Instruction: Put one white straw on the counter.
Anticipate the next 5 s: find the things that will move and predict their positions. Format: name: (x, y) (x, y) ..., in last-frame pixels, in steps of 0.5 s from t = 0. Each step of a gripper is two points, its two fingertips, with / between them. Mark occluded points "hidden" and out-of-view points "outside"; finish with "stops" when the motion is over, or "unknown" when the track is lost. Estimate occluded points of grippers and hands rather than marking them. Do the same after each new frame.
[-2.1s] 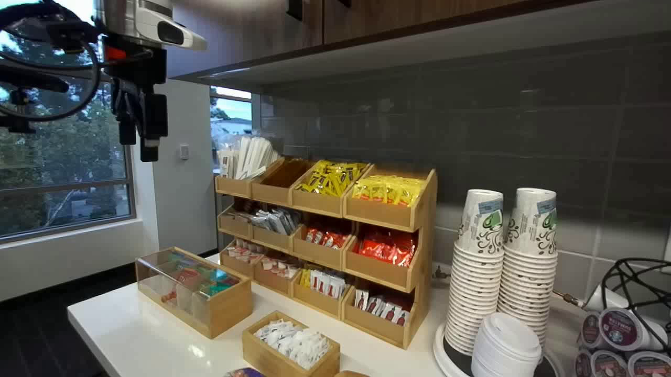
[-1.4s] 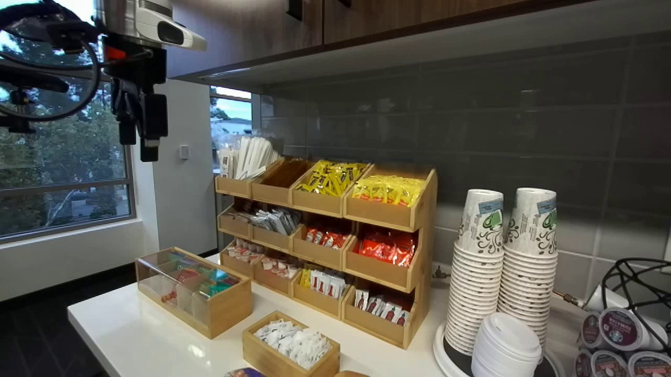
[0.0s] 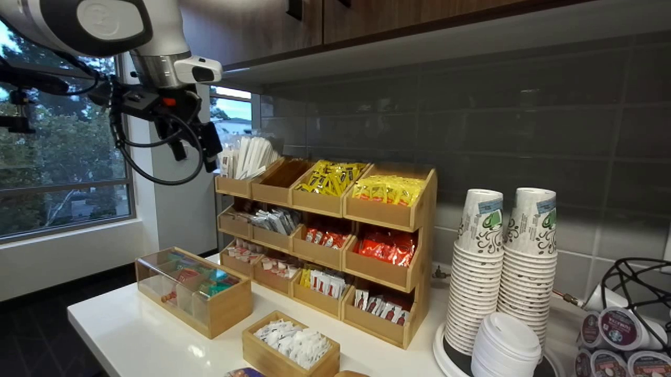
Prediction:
gripper: (213, 171)/(184, 160) (225, 180)/(196, 169) (233, 176)/(205, 164) (238, 173)/(208, 163) (247, 171)/(216, 162) (251, 172)/(219, 164) (247, 171)/(222, 166) (241, 172)/(229, 169) (257, 162)/(227, 156) (262, 167)/(231, 161) (262, 170)/(232, 164)

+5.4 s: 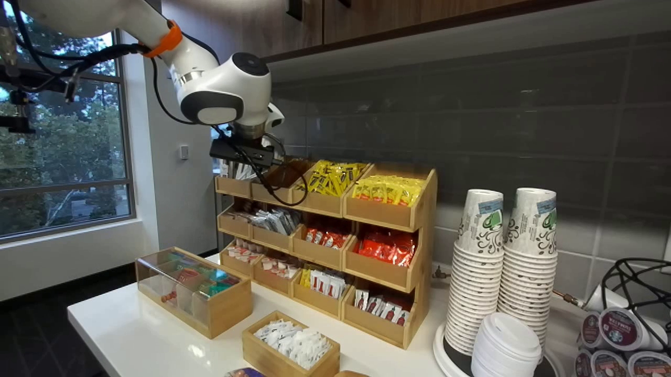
white paper-wrapped straw: (248, 158) (248, 158) (248, 158) (248, 158) (248, 158) (248, 158) (248, 158) (248, 158) (248, 158) (249, 157) (255, 138)
gripper: (261, 170)/(231, 164) (257, 171)/(235, 167) (249, 171)/(243, 170) (247, 171)/(246, 171) (247, 167)/(247, 167) (249, 155)/(248, 155) (251, 148)/(250, 147) (253, 149)/(252, 149) (252, 149)/(251, 149) (252, 149)/(251, 149) (253, 135)/(253, 134)

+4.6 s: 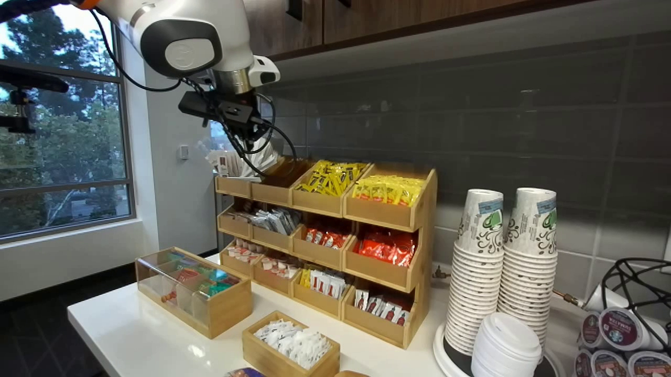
white paper-wrapped straw: (250, 157) (256, 133) (263, 117) (268, 122) (264, 135) (255, 162) (244, 196) (233, 229) (238, 242) (242, 252) (244, 262)
gripper: (251, 150)/(251, 149) (255, 122)/(254, 122) (260, 102)/(260, 102) (264, 110)/(263, 110) (263, 117)/(262, 117) (251, 143)/(251, 143) (244, 175)/(243, 174) (235, 212)/(234, 212) (244, 230)/(243, 230) (244, 244)/(243, 244) (245, 253)/(244, 253)

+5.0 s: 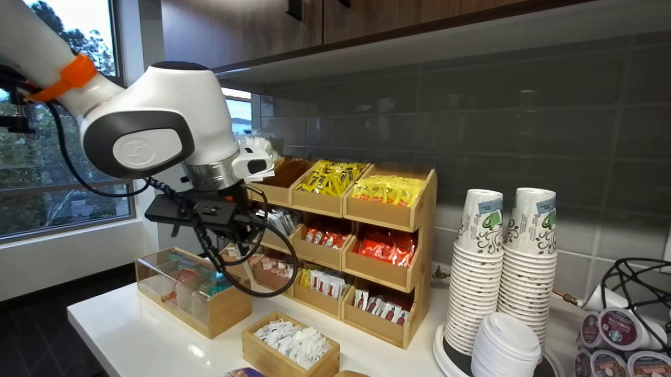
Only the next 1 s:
white paper-wrapped straw: (244, 262) (254, 274) (252, 279)
gripper: (245, 253)/(244, 253) (251, 260)/(249, 259) (259, 263)/(237, 257)

